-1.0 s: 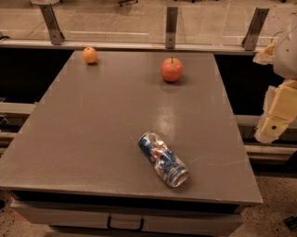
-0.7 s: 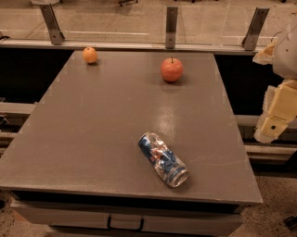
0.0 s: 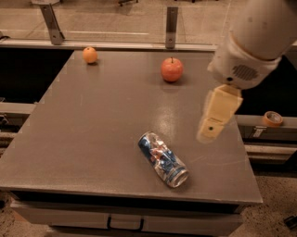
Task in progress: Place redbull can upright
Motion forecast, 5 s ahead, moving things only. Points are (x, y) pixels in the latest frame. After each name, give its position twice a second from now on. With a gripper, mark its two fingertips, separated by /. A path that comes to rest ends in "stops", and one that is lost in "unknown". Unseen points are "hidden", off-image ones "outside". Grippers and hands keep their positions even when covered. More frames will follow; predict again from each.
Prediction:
dented blue and silver Red Bull can: (163, 159) (163, 159) (163, 159) (163, 159) (163, 159) (164, 160) (165, 161) (151, 125) (130, 75) (127, 53) (131, 51)
robot gripper with yellow fingers: (203, 140)/(210, 69) (164, 144)/(181, 79) (145, 150)/(175, 95) (133, 158)/(174, 112) (127, 167)/(174, 129) (139, 160)/(166, 138) (142, 157)/(165, 141) (127, 121)/(148, 106) (107, 64)/(123, 50) (104, 38)/(119, 24) (112, 37)/(126, 23)

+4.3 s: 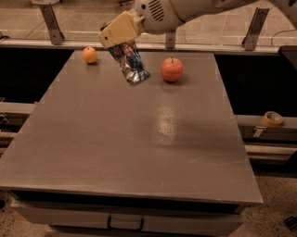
dented blue and silver Red Bull can: (125, 53) (129, 51) (134, 50) (136, 50) (134, 54) (136, 63) (139, 72) (140, 80) (141, 86) (142, 90) (148, 92)
robot gripper with yellow fingers: (102, 39)/(117, 24) (109, 37)/(124, 23) (117, 36)/(131, 22) (121, 37)/(135, 22) (120, 41)/(132, 25) (123, 54)/(133, 36) (125, 66)/(134, 46) (127, 76)/(134, 55) (128, 81)/(135, 61) (128, 85)/(135, 64) (131, 105)/(146, 58)

